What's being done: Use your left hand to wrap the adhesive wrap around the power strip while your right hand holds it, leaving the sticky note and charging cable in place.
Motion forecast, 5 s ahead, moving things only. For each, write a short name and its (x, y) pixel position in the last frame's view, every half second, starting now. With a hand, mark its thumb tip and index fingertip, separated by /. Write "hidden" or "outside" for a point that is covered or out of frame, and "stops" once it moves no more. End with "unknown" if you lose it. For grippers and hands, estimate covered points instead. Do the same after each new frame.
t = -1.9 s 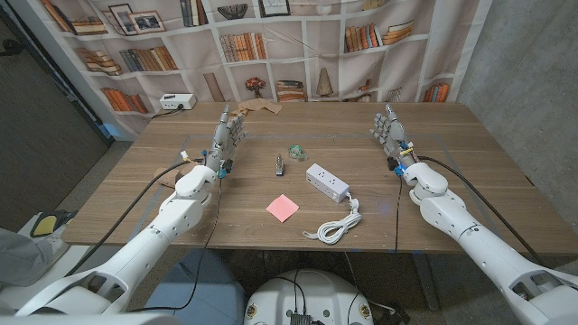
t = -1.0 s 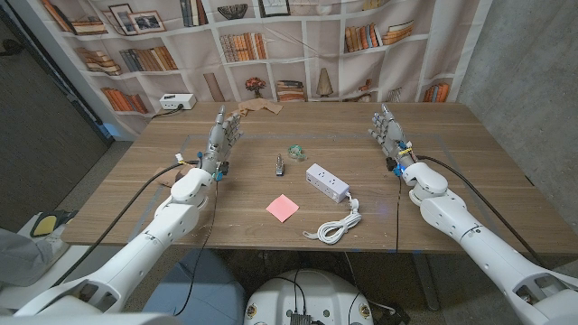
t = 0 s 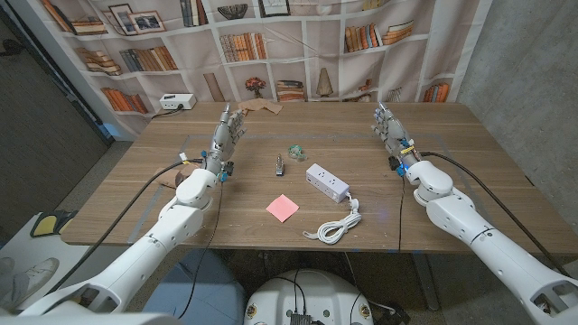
right robot hand: (380, 103)/(377, 111) (379, 106)/(378, 113) (377, 109)/(380, 114) (377, 112)/(382, 112) (374, 115)/(383, 111) (370, 119)/(382, 112) (367, 123)/(380, 112) (366, 126)/(380, 114) (365, 130)/(380, 114) (363, 133)/(377, 117) (361, 137)/(375, 119)

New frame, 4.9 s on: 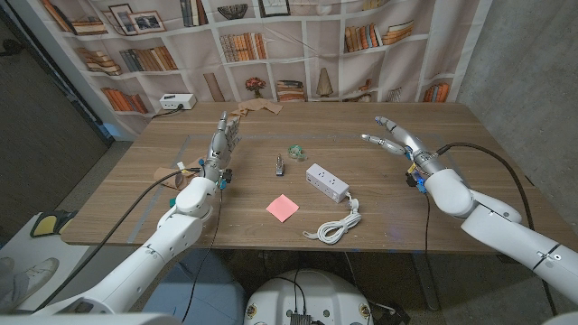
right robot hand: (361, 136)/(376, 118) (359, 139)/(374, 120) (357, 142)/(372, 122) (354, 146)/(369, 125) (353, 148)/(367, 127) (351, 151)/(365, 129) (348, 154)/(362, 132) (345, 157)/(359, 135) (342, 161)/(356, 137) (340, 164)/(354, 141) (338, 168)/(352, 145)

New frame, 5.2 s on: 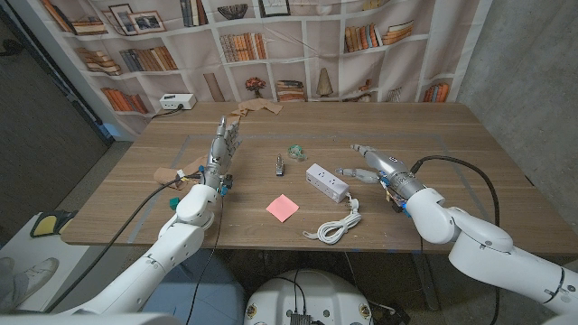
right robot hand: (337, 170)/(351, 146) (334, 173)/(350, 148) (332, 175)/(349, 150) (330, 178)/(347, 153) (326, 181)/(346, 156) (324, 184)/(343, 157) (324, 187)/(340, 160) (324, 188)/(340, 161) (324, 189)/(340, 162) stops

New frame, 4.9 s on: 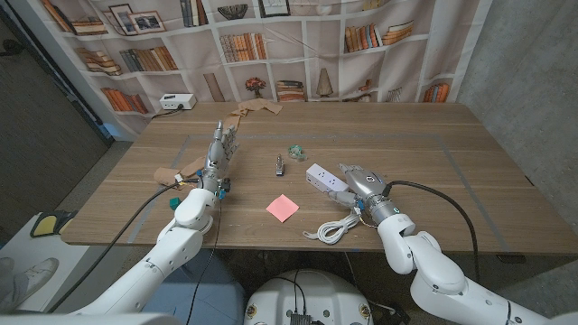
right robot hand: (325, 192)/(340, 165) (327, 193)/(340, 167) (329, 195)/(341, 169) (330, 197)/(341, 171) stops

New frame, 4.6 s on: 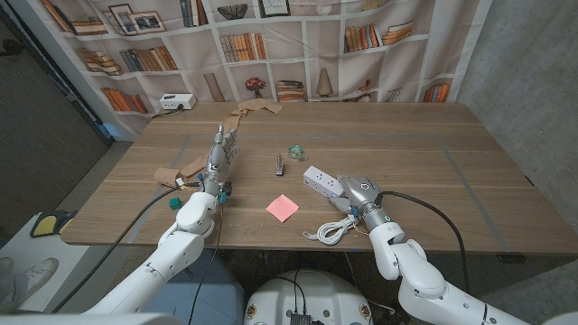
white power strip with cord: (326, 185) (327, 182) (327, 179) (328, 174) (330, 165) (333, 158) (334, 153) (334, 150) (332, 147) stops
left robot hand: (221, 125)/(235, 131) (223, 124)/(236, 130) (224, 123)/(237, 129) (226, 122)/(238, 128) (227, 120)/(238, 127) (227, 119)/(238, 127) (228, 116)/(239, 126) (225, 115)/(237, 123) (222, 113)/(234, 120) (218, 111)/(231, 116) (218, 108)/(229, 113)
right robot hand: (328, 199)/(338, 178) (329, 195)/(339, 174) (330, 192)/(340, 170) (332, 187)/(342, 165) (335, 179)/(344, 157) (339, 172)/(348, 149) (341, 166)/(350, 143) (341, 163)/(349, 140) (339, 161)/(348, 138) stops

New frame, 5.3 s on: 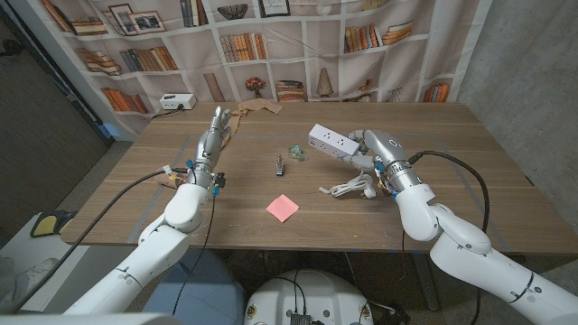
white power strip with cord: (335, 144) (338, 141) (340, 140) (343, 140) (345, 139) stops
left robot hand: (219, 107)/(228, 111) (221, 105)/(227, 109) (223, 106)/(226, 108) (225, 109)/(225, 108) (225, 114)/(224, 111) (221, 117)/(218, 113) (217, 120)/(212, 114) (220, 124)/(210, 115) (223, 127)/(208, 114) (224, 130)/(203, 111) (226, 134)/(206, 114)
right robot hand: (342, 157)/(350, 135) (345, 155)/(353, 133) (348, 154)/(356, 132) (350, 154)/(358, 132) (353, 154)/(361, 131) stops

